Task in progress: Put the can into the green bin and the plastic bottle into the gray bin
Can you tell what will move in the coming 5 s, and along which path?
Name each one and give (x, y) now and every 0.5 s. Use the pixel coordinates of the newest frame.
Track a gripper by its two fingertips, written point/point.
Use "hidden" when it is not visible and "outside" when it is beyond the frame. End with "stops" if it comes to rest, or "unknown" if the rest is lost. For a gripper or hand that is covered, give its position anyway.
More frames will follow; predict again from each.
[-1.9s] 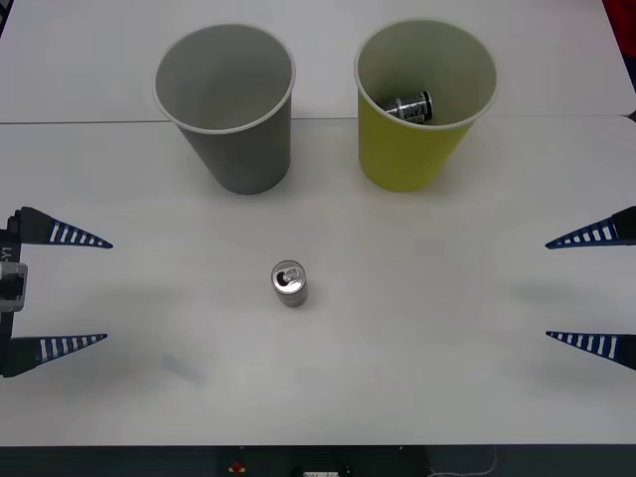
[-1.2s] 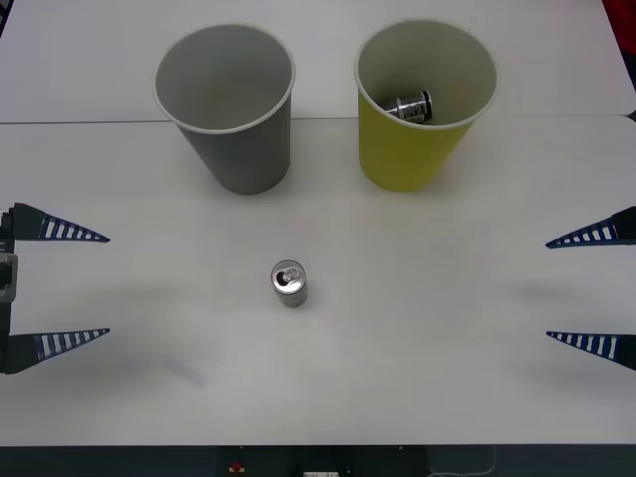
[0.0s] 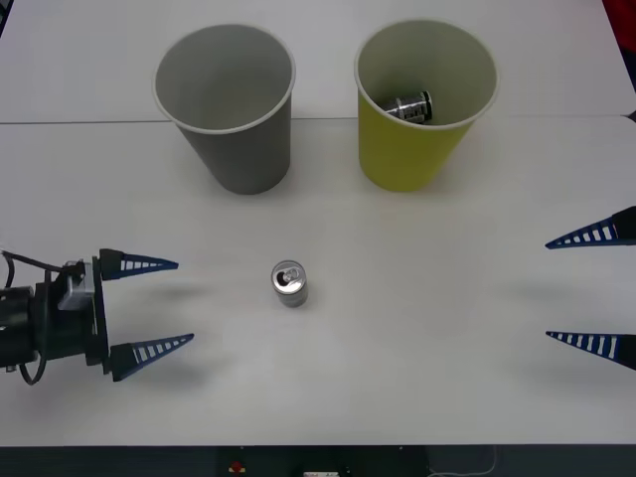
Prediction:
silver and black can: (289, 283) (289, 283) (289, 283) (289, 283) (289, 283) (289, 284) (290, 280) (278, 261) (269, 240) (269, 211) (285, 182)
robot's left gripper: (193, 331)/(180, 267) (229, 320)/(210, 261) (266, 317)/(240, 262) (301, 316)/(274, 265) (324, 306)/(294, 256) (315, 289)/(303, 269) (309, 277)/(307, 274) (295, 264)/(293, 260) (291, 234)/(288, 231) (293, 207)/(291, 205) (311, 182)/(308, 180)

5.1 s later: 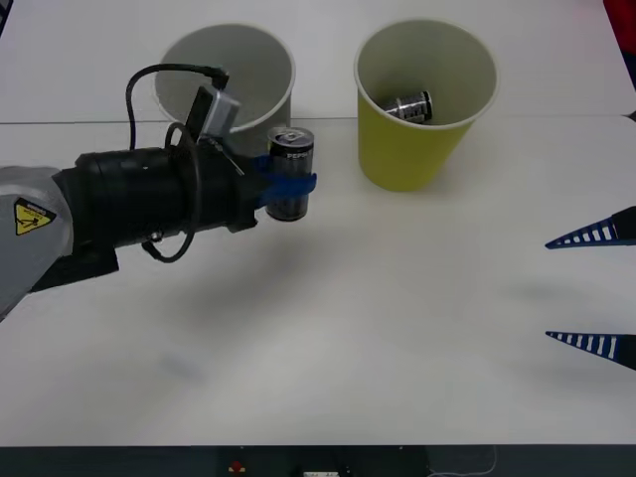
silver and black can: (289, 174) (332, 108) (366, 72) (392, 62) (418, 52) (412, 105) (405, 109) stops
robot's left gripper: (315, 170)/(313, 168) (355, 114)/(352, 112) (400, 47)/(397, 45) (431, 32)/(427, 30) (438, 50)/(430, 44) (469, 73)/(420, 28) (421, 94)/(377, 39) (353, 147)/(314, 82) (268, 221)/(245, 147) (207, 272)/(194, 193) (174, 306)/(166, 228)

